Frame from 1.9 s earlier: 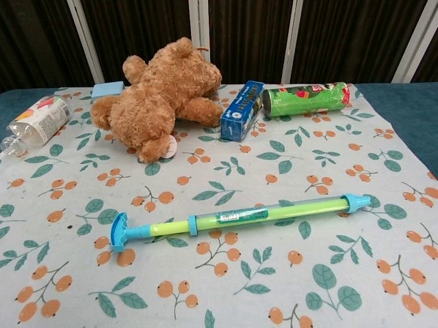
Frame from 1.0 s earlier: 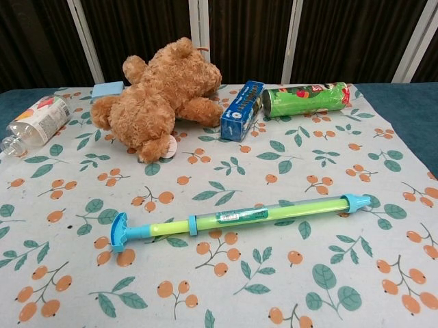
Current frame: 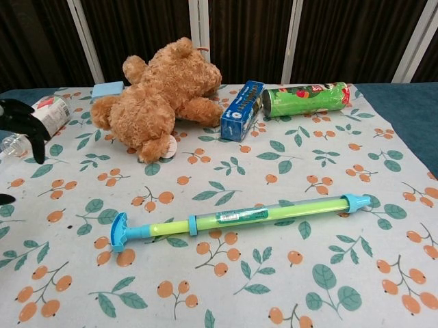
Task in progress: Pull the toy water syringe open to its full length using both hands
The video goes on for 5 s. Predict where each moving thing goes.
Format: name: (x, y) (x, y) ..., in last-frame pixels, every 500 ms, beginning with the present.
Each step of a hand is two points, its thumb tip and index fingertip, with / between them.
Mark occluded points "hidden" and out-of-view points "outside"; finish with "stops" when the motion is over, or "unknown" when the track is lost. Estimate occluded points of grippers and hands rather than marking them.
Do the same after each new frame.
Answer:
green and blue toy water syringe: (240, 217) (240, 217) (240, 217) (240, 217) (240, 217) (230, 219) (227, 216) (231, 215) (234, 216) (235, 217) (237, 218)
left robot hand: (14, 200)/(40, 162) (67, 210)/(86, 178) (112, 221)/(123, 194) (132, 234)/(142, 209) (143, 245)/(150, 222) (125, 236)/(131, 220) (119, 223)/(123, 210) (122, 217)/(127, 204) (124, 218)/(129, 205) stops
right robot hand: outside outside outside outside outside outside outside (437, 164)/(411, 106) (382, 198)/(358, 151) (342, 227)/(325, 192) (346, 235)/(333, 207)

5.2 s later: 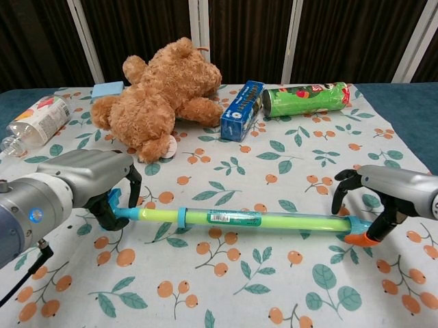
green and blue toy water syringe: (239, 219) (240, 221) (246, 220) (249, 213) (251, 203) (246, 192) (236, 184) (230, 182) (238, 187) (246, 191) (246, 191)
left robot hand: (127, 221)/(131, 208) (129, 222)/(133, 209) (133, 222)/(136, 209) (131, 218)/(134, 204) (117, 209)/(119, 195) (86, 197)/(88, 183) (52, 190)/(55, 177) (36, 189)/(39, 176) (30, 201)/(50, 161) (27, 214)/(64, 146) outside
right robot hand: (346, 238)/(335, 213) (346, 238)/(338, 218) (353, 234)/(350, 216) (363, 225)/(359, 207) (385, 215)/(380, 196) (403, 204)/(399, 186) (417, 195)/(414, 177) (424, 194)/(421, 176) (424, 187)/(414, 152) (424, 180)/(405, 128) outside

